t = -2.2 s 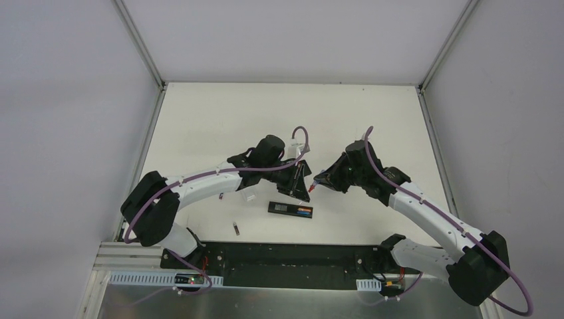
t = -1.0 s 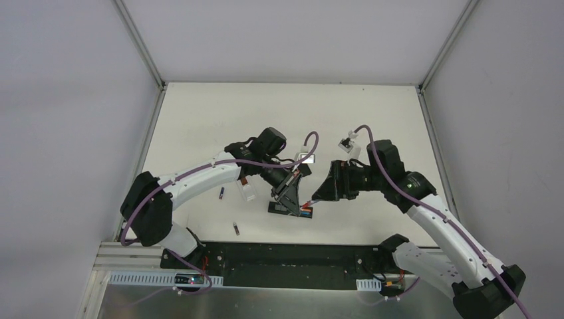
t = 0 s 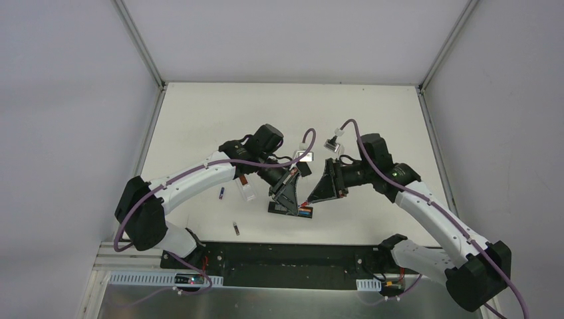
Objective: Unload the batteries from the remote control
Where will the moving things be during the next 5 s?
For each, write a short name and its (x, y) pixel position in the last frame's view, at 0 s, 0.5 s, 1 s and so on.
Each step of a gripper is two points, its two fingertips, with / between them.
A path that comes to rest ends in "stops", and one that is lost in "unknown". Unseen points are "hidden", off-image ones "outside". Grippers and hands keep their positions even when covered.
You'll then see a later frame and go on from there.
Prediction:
blue and red screwdriver: (307, 203) (308, 203) (308, 200) (316, 206) (320, 207) (318, 202) (316, 193) (315, 189) (313, 189) stops
orange battery: (305, 209) (305, 209) (305, 209) (305, 209) (305, 208) (303, 204) (299, 200) stops
blue battery: (304, 213) (304, 213) (304, 213) (304, 213) (304, 213) (304, 209) (302, 204) stops
robot's left gripper: (300, 212)/(300, 212) (301, 211)/(301, 212) (292, 196)/(303, 206) (278, 191)/(295, 199) (282, 193)/(298, 200) (279, 204)/(291, 209) (281, 211)/(288, 213) stops
robot's right gripper: (308, 199)/(311, 199) (309, 200)/(310, 200) (310, 198)/(312, 198) (318, 206)/(321, 207) (319, 206)/(321, 207) (318, 198)/(321, 200) (315, 188)/(318, 190) (316, 185)/(319, 187) (313, 186)/(316, 187) stops

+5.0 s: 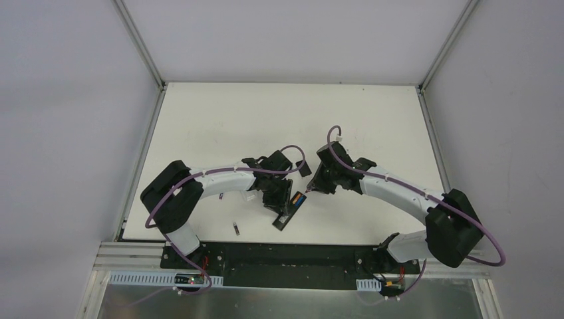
orange battery: (296, 198) (296, 198) (295, 197) (295, 197) (292, 199) (265, 211) (252, 218) stops
robot's left gripper: (282, 211)/(289, 212) (283, 212)/(289, 213) (284, 212)/(289, 213) (284, 212)/(289, 213) (284, 213)/(289, 213) (283, 212)/(291, 213) (261, 209)/(282, 210) (265, 205)/(286, 208) (277, 191)/(300, 196) (280, 182)/(294, 181) (290, 189)/(295, 189)
robot's right gripper: (309, 186)/(312, 188) (308, 186)/(311, 187) (308, 185)/(310, 187) (308, 191)/(310, 193) (309, 194)/(311, 197) (314, 187)/(316, 189) (318, 191)/(321, 193) (320, 187)/(323, 189) (315, 187)/(318, 189) (304, 181)/(306, 183) (299, 177)/(300, 178)

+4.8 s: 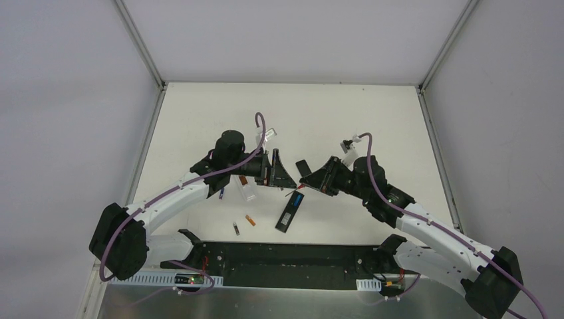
blue and red screwdriver: (301, 186) (300, 186) (299, 186) (299, 187) (303, 191) (307, 198) (306, 200) (307, 193) (312, 192) stops
robot's left gripper: (288, 184)/(297, 184) (291, 192)/(294, 193) (292, 194)/(293, 195) (292, 195)/(292, 195) (295, 195)/(295, 195) (298, 206)/(298, 207) (298, 205)/(298, 205) (291, 193)/(301, 200) (272, 197)/(292, 198) (277, 206)/(292, 207) (280, 207)/(290, 208)
robot's right gripper: (301, 180)/(303, 181) (297, 179)/(298, 179) (296, 180)/(296, 180) (295, 180)/(297, 181) (298, 181)/(305, 183) (307, 197)/(310, 197) (307, 198)/(308, 198) (306, 194)/(307, 194) (315, 190)/(318, 191) (313, 191)/(316, 191) (310, 194)/(313, 195)

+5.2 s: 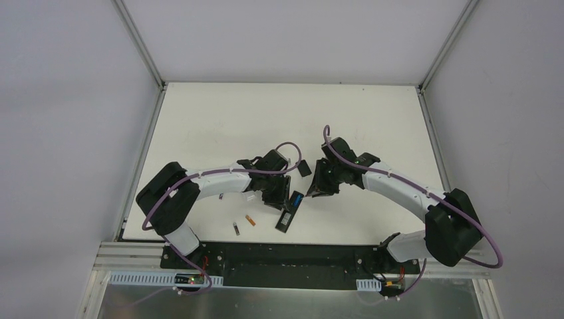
robot's left gripper: (283, 208)/(289, 208) (285, 208)/(289, 208) (286, 208)/(288, 208) (286, 207)/(288, 207) (286, 208)/(287, 208) (283, 208)/(289, 209) (280, 204)/(288, 205) (283, 197)/(292, 199) (274, 200)/(289, 204) (278, 212)/(292, 216) (290, 215)/(295, 215)

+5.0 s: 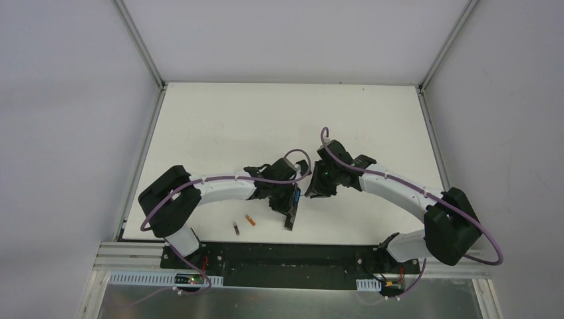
blue and red screwdriver: (311, 194) (311, 196) (309, 205) (312, 203) (315, 208) (313, 211) (311, 211) (310, 208) stops
robot's right gripper: (307, 194)/(311, 195) (308, 195)/(310, 196) (304, 207)/(307, 209) (307, 206)/(310, 207) (310, 212)/(312, 212) (307, 215)/(309, 215) (304, 217)/(306, 217) (303, 213)/(305, 214) (301, 207)/(302, 208) stops

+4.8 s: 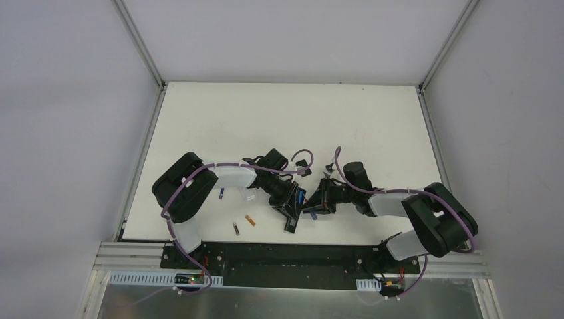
blue and red screwdriver: (308, 204) (308, 204) (305, 204) (318, 193) (330, 196) (325, 197) stops
blue battery: (300, 197) (299, 197) (299, 198) (310, 204) (314, 206) stops
robot's left gripper: (293, 219)/(295, 219) (292, 220)/(294, 220) (289, 218)/(291, 218) (283, 216)/(288, 217) (267, 205)/(288, 210) (246, 182)/(271, 186) (232, 181)/(258, 182) (230, 181)/(257, 182) (229, 183)/(256, 183) (221, 182)/(248, 179) (190, 185)/(212, 168)
robot's right gripper: (300, 207)/(301, 209) (299, 208)/(300, 210) (296, 206)/(297, 208) (305, 196)/(307, 197) (327, 203)/(329, 204) (320, 202)/(323, 203) (317, 201)/(320, 202) (327, 198)/(331, 199) (326, 197)/(331, 198) (328, 194)/(349, 200) (350, 181)/(371, 195)

